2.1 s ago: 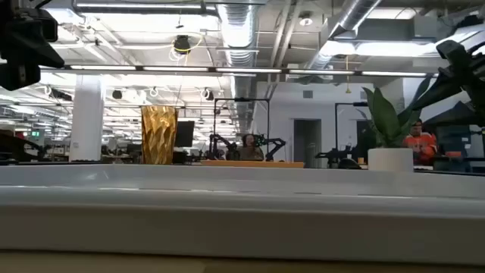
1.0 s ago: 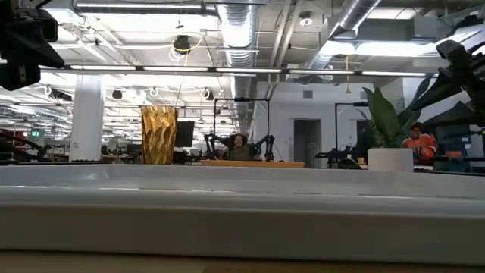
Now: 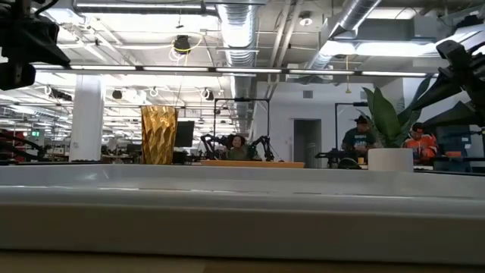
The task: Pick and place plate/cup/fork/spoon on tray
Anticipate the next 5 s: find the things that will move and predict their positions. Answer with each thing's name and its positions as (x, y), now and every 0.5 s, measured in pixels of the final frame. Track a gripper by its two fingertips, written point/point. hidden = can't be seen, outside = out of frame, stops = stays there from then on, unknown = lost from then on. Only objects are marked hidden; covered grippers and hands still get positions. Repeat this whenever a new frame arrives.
amber faceted cup: (159, 135) (159, 135) (159, 135) (159, 135) (159, 135) (159, 135) (159, 135) (159, 135) (159, 135) (158, 135) (157, 123)
robot's left gripper: (69, 64)/(69, 64) (84, 55)/(84, 55) (120, 3)/outside outside outside (130, 12)/outside (157, 14)/outside (153, 64)/(168, 51) (147, 105)/(163, 99) (147, 115)/(154, 114) (146, 110)/(146, 109)
robot's right gripper: (410, 110)/(421, 126) (411, 110)/(419, 123) (401, 91)/(410, 110) (401, 68)/(408, 89) outside outside outside outside stops

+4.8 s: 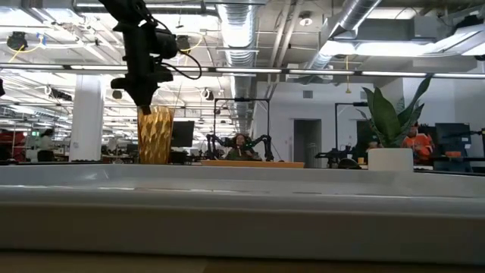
amber faceted cup: (155, 136) (159, 104) (151, 80) (139, 81) (139, 106) (138, 121) stops
orange plate: (252, 165) (252, 165) (252, 165) (252, 165) (252, 165) (252, 165) (252, 165) (252, 165) (252, 165) (252, 165) (251, 147)
robot's left gripper: (146, 115)/(147, 115) (146, 92)/(146, 92) (145, 43)/(145, 43) (135, 65)/(135, 65) (134, 87)/(134, 87) (135, 88)/(136, 87) (137, 85)/(148, 76) (148, 48)/(165, 30) (146, 43)/(163, 25) (145, 48)/(163, 31) (146, 50)/(163, 35)
robot's right gripper: outside outside outside outside outside outside outside outside/(337, 5) (301, 101)/(321, 114) (287, 161)/(309, 171) (290, 173)/(292, 174)

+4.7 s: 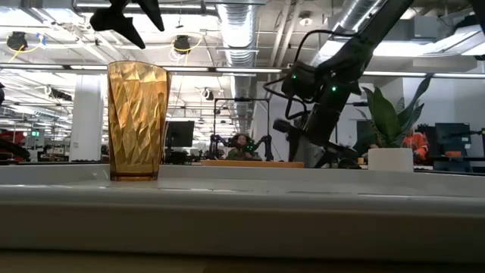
orange plate: (252, 165) (250, 136) (248, 107) (255, 40) (251, 23) (248, 34) (243, 37) hidden hidden hidden (72, 108)
robot's left gripper: (145, 49)/(163, 33) (147, 51)/(164, 36) (158, 45)/(175, 28) (182, 32)/(197, 9) (204, 25)/(216, 0) (207, 36)/(215, 23) (202, 38)/(203, 37) outside outside outside outside
robot's right gripper: (286, 170)/(305, 178) (286, 169)/(286, 169) (285, 126)/(285, 126) (298, 53)/(298, 53) (292, 47)/(292, 47) (292, 52)/(292, 52) (291, 49)/(295, 55) (325, 0)/(331, 20) (343, 9)/(349, 26) (332, 22)/(339, 37) (330, 17)/(337, 32)

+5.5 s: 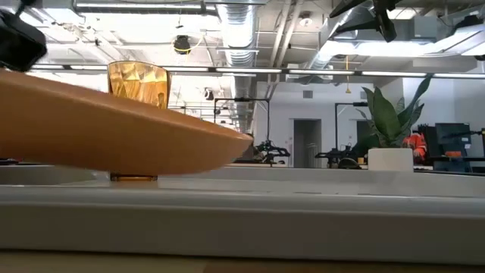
orange plate: (102, 125) (112, 138) (116, 145) (117, 152) (118, 158) (123, 161) (127, 164) (130, 167) stops
robot's left gripper: outside (11, 122)/(12, 121) (15, 134)/(16, 133) (25, 140)/(29, 137) (20, 155)/(47, 137) outside/(49, 137) outside outside outside outside outside

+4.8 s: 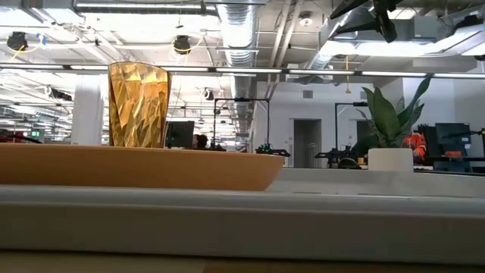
fork with peach handle: hidden hidden hidden (277, 18) (301, 39) (324, 65) (342, 108) (356, 144) (357, 156) (357, 167) (356, 178)
robot's left gripper: outside outside outside (285, 32)/(290, 27) (316, 62)/(321, 56) (321, 77)/(327, 72) (358, 116)/(366, 111) (336, 148)/(345, 144) (344, 173)/(354, 169) (344, 181)/(357, 177) (338, 182)/(356, 176)
robot's right gripper: (331, 19)/(337, 33) (331, 19)/(338, 34) (333, 24)/(340, 37) (339, 18)/(345, 33) (363, 3)/(367, 19) (369, 16)/(375, 31) stops

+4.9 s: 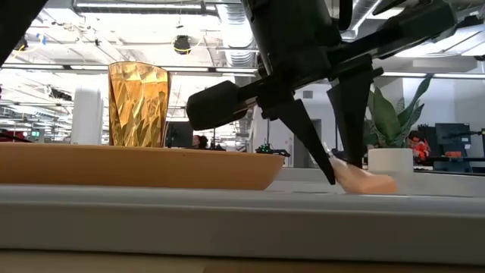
fork with peach handle: (358, 177) (350, 183) (343, 188) stops
robot's left gripper: (340, 181)/(354, 177) (334, 182)/(360, 174) (333, 76)/(371, 54) (188, 5)/outside (131, 84)/(151, 85) (103, 134)/(122, 136) (92, 152)/(111, 152) (90, 170)/(109, 172) (101, 178)/(102, 178) (108, 170)/(108, 170) (140, 133)/(140, 133)

